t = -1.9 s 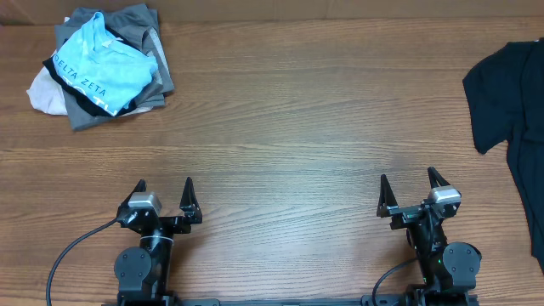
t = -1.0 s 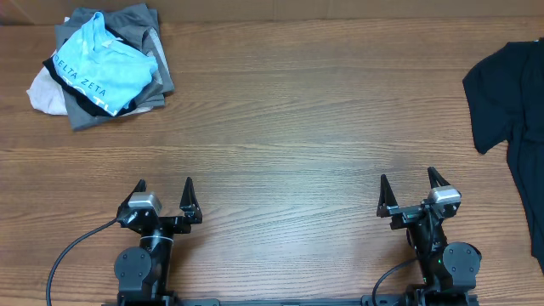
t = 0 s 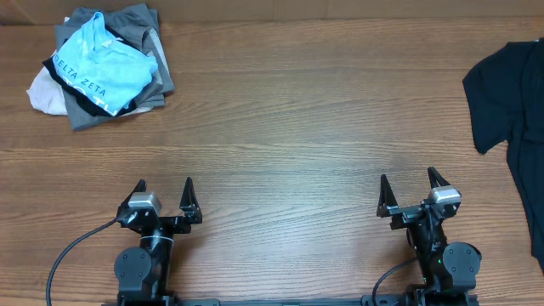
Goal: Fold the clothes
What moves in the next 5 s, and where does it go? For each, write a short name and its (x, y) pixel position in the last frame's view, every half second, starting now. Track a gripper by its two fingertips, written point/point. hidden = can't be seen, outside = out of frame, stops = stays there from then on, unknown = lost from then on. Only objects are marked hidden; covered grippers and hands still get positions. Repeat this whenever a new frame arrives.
robot's right gripper: (382, 177)/(427, 169) (364, 188)/(403, 170) (351, 221)/(379, 180) (391, 133)/(438, 117) (438, 73)/(476, 89) (464, 84)/(501, 101) (492, 103)/(524, 124) (483, 98)/(511, 118) (487, 101)/(516, 120) (487, 105)/(513, 122) (496, 112)/(504, 118)

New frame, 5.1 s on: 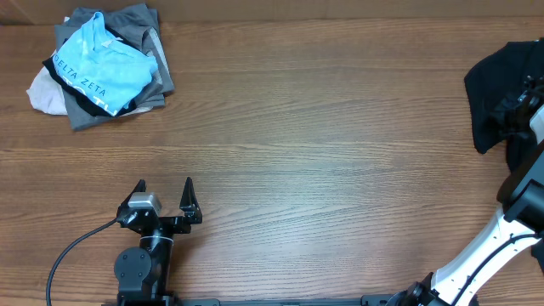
black t-shirt: (518, 119) (518, 118) (516, 118) (477, 117) (381, 117) (311, 123) (291, 139) (286, 139) stops
robot's right gripper: (498, 114)/(503, 117) (504, 102)/(506, 104) (484, 94)/(485, 94) (428, 77)/(428, 77) (275, 92)/(275, 92) (214, 150)/(214, 150) (187, 173)/(201, 166) (247, 100)/(285, 96) (294, 117)/(326, 119) (293, 118)/(318, 121) (293, 118)/(317, 122)

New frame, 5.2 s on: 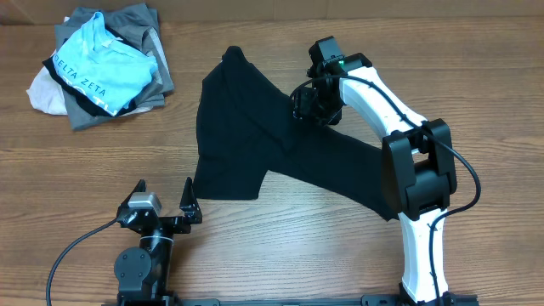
black t-shirt: (286, 139) (286, 139) (287, 136) (289, 133) (291, 131) (291, 131) (291, 131) (291, 131) (291, 131) (291, 131) (297, 130)
robot's right gripper: (294, 117)/(316, 121) (304, 114)/(305, 115) (304, 61)/(304, 61) (346, 11)/(358, 17) (393, 24)/(428, 46) (427, 33)/(472, 62) (412, 133)/(457, 154) (400, 166)/(435, 188) (392, 168)/(420, 187) (398, 171)/(413, 182) (409, 158)/(409, 158)

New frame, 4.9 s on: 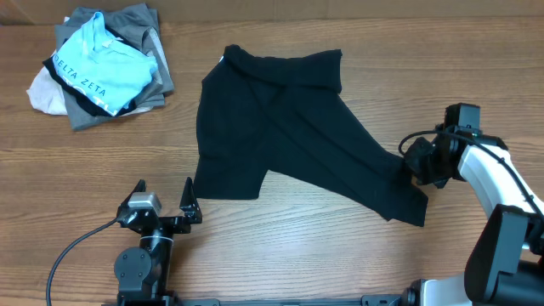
black t-shirt: (292, 131) (319, 127) (333, 122) (344, 119) (344, 119) (344, 119) (344, 119) (344, 119) (344, 119) (338, 124) (331, 128)
robot's left gripper: (145, 183)/(188, 178) (145, 183)/(187, 178) (145, 183)/(187, 178) (145, 183)/(187, 178) (145, 178)/(188, 175) (152, 159)/(201, 174) (185, 135)/(223, 139) (203, 154)/(244, 155) (204, 166)/(239, 167) (213, 173)/(235, 174) (214, 174)/(215, 174)
robot's right gripper: (407, 167)/(407, 167) (451, 77)/(451, 77) (518, 44)/(540, 68) (511, 23)/(542, 60) (472, 73)/(490, 103) (475, 105)/(514, 140) (430, 156)/(465, 192) (426, 156)/(460, 190) (429, 156)/(463, 191) (429, 157)/(463, 192) (415, 180)/(444, 215)

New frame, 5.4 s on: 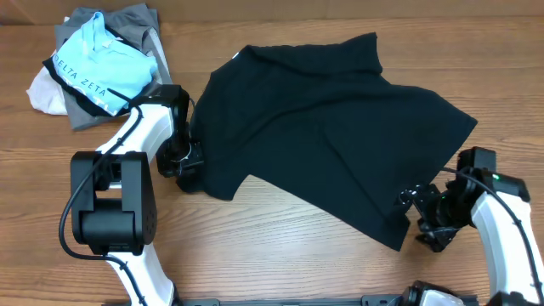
black t-shirt: (326, 132) (326, 132) (326, 132) (327, 132) (328, 133) (324, 129) (296, 149) (278, 201) (308, 122) (335, 23) (311, 53)
robot's left gripper: (191, 177)/(191, 177) (191, 177)/(191, 177) (190, 177)/(191, 177) (190, 177)/(191, 177) (191, 177)/(191, 177) (187, 158)/(187, 158) (132, 125)/(132, 125) (93, 126)/(93, 126) outside outside (199, 76)/(200, 76)
robot's right gripper: (394, 205)/(416, 237) (376, 229)/(400, 253) (378, 234)/(401, 261) (381, 232)/(397, 256) (388, 241)/(388, 241) (419, 198)/(419, 198) (514, 117)/(514, 117) (535, 92)/(535, 92) outside outside (457, 69)/(457, 70)

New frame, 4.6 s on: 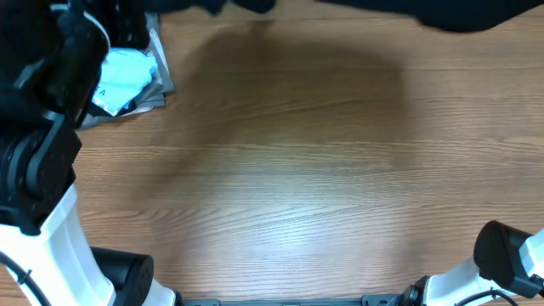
black t-shirt: (340, 2) (306, 64) (315, 86) (324, 108) (331, 127) (336, 141) (335, 145) (332, 144) stops
robot's left gripper: outside (205, 89)/(205, 89) (224, 133)/(224, 133) (227, 187)/(227, 187) (245, 224)/(245, 224) (232, 235)/(232, 235) (252, 209)/(258, 209) (238, 189)/(254, 189) (258, 220)/(276, 219) (270, 237)/(292, 231) (271, 236)/(295, 227)
robot's right gripper: outside (446, 90)/(446, 90) (449, 135)/(449, 135) (460, 161)/(460, 161) (473, 178)/(473, 178) (489, 183)/(489, 183) (486, 172)/(487, 174) (472, 161)/(476, 167) (471, 160)/(477, 169) (470, 160)/(477, 170) (461, 153)/(483, 185)

